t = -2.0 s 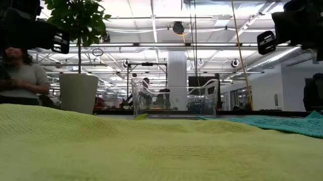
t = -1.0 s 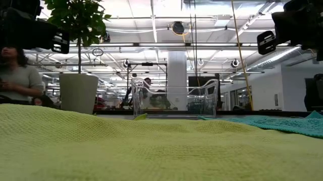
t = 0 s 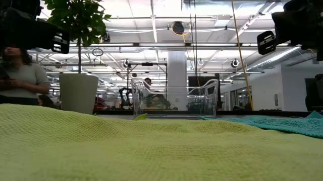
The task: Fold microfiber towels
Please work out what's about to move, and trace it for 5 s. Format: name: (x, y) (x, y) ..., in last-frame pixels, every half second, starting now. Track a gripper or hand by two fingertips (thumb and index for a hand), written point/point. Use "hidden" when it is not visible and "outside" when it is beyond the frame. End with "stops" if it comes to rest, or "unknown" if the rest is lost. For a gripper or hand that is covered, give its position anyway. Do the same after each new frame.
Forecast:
left gripper: (67, 36)/(66, 50) (67, 36)/(66, 50) (67, 36)/(66, 50) (68, 32)/(67, 47) (67, 17)/(66, 30) (75, 16)/(70, 31) (93, 18)/(82, 37) (121, 16)/(110, 36) (141, 12)/(133, 29) (173, 17)/(167, 32) (220, 27)/(215, 41)
right gripper: (260, 36)/(261, 52) (260, 36)/(261, 52) (260, 36)/(261, 52) (260, 36)/(261, 52) (260, 31)/(261, 47) (261, 27)/(260, 44) (260, 33)/(259, 49) (259, 36)/(258, 52) (258, 37)/(259, 53) (258, 39)/(259, 55) (258, 42)/(260, 57)
bystander's hand: (9, 79)/(3, 82) (5, 81)/(1, 84) (2, 82)/(1, 85) (5, 82)/(1, 84) (11, 80)/(5, 82) (8, 81)/(3, 83) (4, 82)/(1, 84) (5, 82)/(1, 84) stops

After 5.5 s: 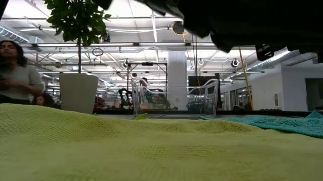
yellow-green microfiber towel: (156, 147) (156, 147) (156, 147) (156, 147) (156, 147) (158, 147) (159, 147) (161, 146) (164, 145) (168, 143) (167, 144)
left gripper: (267, 36)/(262, 50) (303, 28)/(295, 45) (321, 35)/(310, 52) outside outside outside outside outside outside outside outside
right gripper: (257, 44)/(260, 59) (257, 45)/(261, 60) (256, 49)/(261, 64) (257, 52)/(261, 68) (256, 52)/(261, 68) (256, 53)/(261, 68) (256, 53)/(262, 69) (256, 54)/(262, 70) (257, 55)/(262, 70) (257, 56)/(263, 71) (263, 62)/(272, 78)
bystander's hand: (6, 79)/(2, 81) (36, 58)/(38, 52) (18, 72)/(15, 69) (22, 69)/(24, 64) (15, 62)/(14, 57) (11, 61)/(7, 59) stops

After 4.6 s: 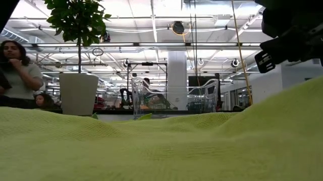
yellow-green microfiber towel: (169, 143) (166, 144) (165, 145) (171, 142) (180, 137) (190, 133) (192, 132) (193, 132) (204, 125) (212, 117) (214, 114)
green microfiber towel: hidden hidden hidden hidden hidden (17, 115) (17, 115) (19, 114) (23, 117) (26, 117) (27, 118)
right gripper: (257, 56)/(263, 71) (265, 64)/(276, 80) (286, 70)/(304, 88) outside outside outside outside outside outside outside outside
bystander's hand: (11, 62)/(7, 60) (10, 62)/(6, 61) (9, 62)/(5, 61) (9, 62)/(5, 60) (9, 62)/(5, 60) (9, 62)/(5, 60) (9, 61)/(5, 60) (8, 60)/(5, 58) (6, 58)/(4, 52) (3, 63)/(1, 59) (3, 65)/(0, 61)

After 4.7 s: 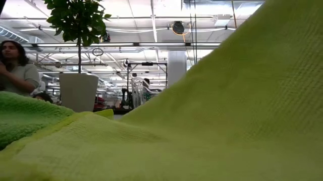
yellow-green microfiber towel: (215, 114) (214, 114) (214, 114) (214, 113) (215, 110) (217, 107) (207, 116) (191, 133) (185, 140) stops
green microfiber towel: (27, 118) (27, 118) (27, 119) (28, 120) (29, 122) (31, 125) stops
bystander's hand: (2, 66)/(0, 63) (3, 63)/(0, 60) (4, 61)/(0, 57) (6, 59)/(1, 56) (7, 60)/(3, 56) (8, 60)/(4, 56) (8, 60)/(5, 55) (7, 59)/(5, 53) (7, 59)/(6, 54) (9, 61)/(7, 58) (11, 62)/(8, 61)

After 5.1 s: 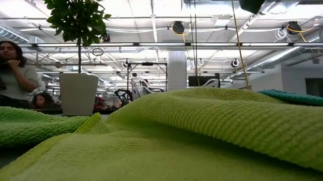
teal microfiber towel: (294, 99) (294, 99) (294, 99) (294, 98) (289, 106) (287, 109) (287, 107) (287, 107) (287, 107) (291, 102) (292, 98)
bystander's hand: (11, 62)/(8, 61) (10, 62)/(7, 61) (9, 62)/(5, 60) (9, 61)/(5, 59) (9, 61)/(5, 60) (22, 62)/(22, 57) (27, 59)/(28, 52) (16, 54)/(14, 49) (19, 53)/(18, 49) (20, 51)/(18, 46) (14, 59)/(10, 59)

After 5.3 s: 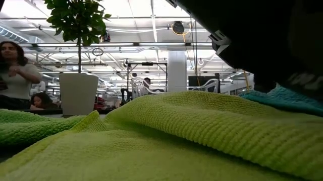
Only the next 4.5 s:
yellow-green microfiber towel: (181, 141) (181, 141) (181, 141) (181, 141) (180, 142) (179, 143) (179, 143) (178, 144) (175, 145) (175, 145)
teal microfiber towel: (288, 99) (278, 77) (271, 54) (269, 50) (264, 58) (269, 58) (270, 57) (259, 53) (262, 53) (258, 52)
left gripper: (315, 100)/(283, 93) outside outside outside (272, 84)/(244, 94) (264, 86)/(231, 102) (256, 88)/(219, 108) (249, 92)/(215, 110) (248, 94)/(216, 110) (252, 85)/(220, 106)
bystander's hand: (11, 70)/(9, 74) (7, 68)/(4, 70) (3, 65)/(0, 66) (7, 62)/(6, 60) (15, 55)/(15, 48) (18, 51)/(17, 45) (21, 46)/(19, 42) (19, 40)/(15, 39) (12, 39)/(8, 37) (9, 40)/(2, 38)

